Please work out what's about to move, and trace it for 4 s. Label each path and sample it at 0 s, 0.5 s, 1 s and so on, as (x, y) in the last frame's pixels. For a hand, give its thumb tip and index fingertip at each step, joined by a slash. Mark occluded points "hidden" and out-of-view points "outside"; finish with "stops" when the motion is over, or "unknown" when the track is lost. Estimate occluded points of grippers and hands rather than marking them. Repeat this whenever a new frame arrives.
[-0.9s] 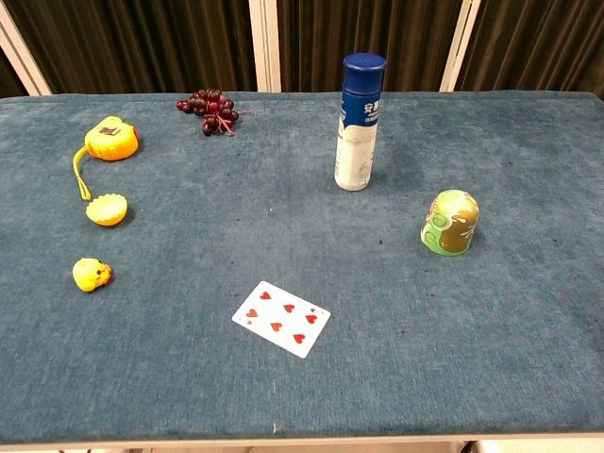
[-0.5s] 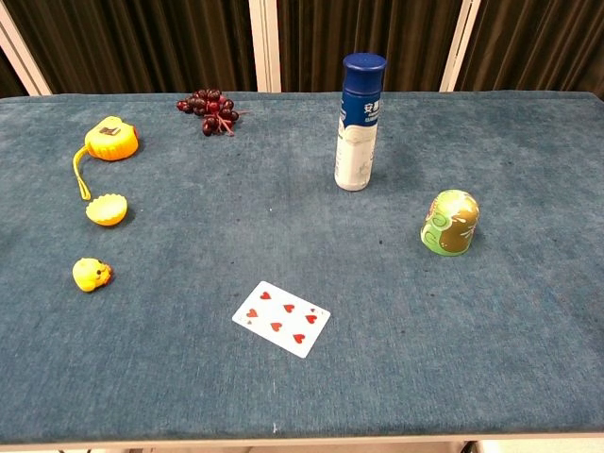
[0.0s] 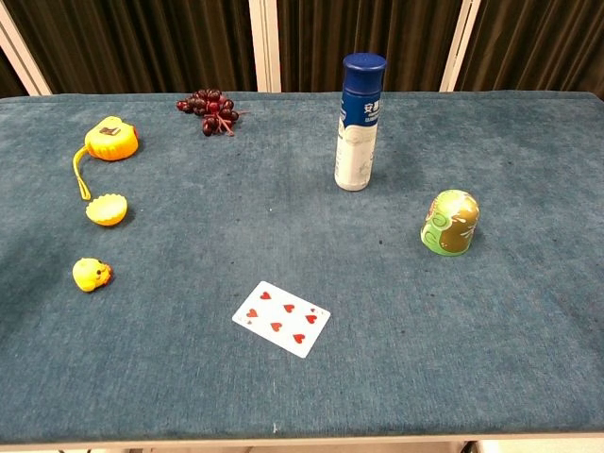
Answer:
small yellow toy duck: (92, 275) (92, 275) (92, 275) (92, 264) (99, 212) (103, 194) (103, 200) (105, 204) (106, 205)
five-fingered robot hand: outside (65, 295)/(111, 235) (78, 290)/(109, 250) (80, 277)/(100, 248) (89, 221)/(103, 197) (95, 203)/(107, 180) (96, 209)/(108, 187) (91, 208)/(110, 183) outside

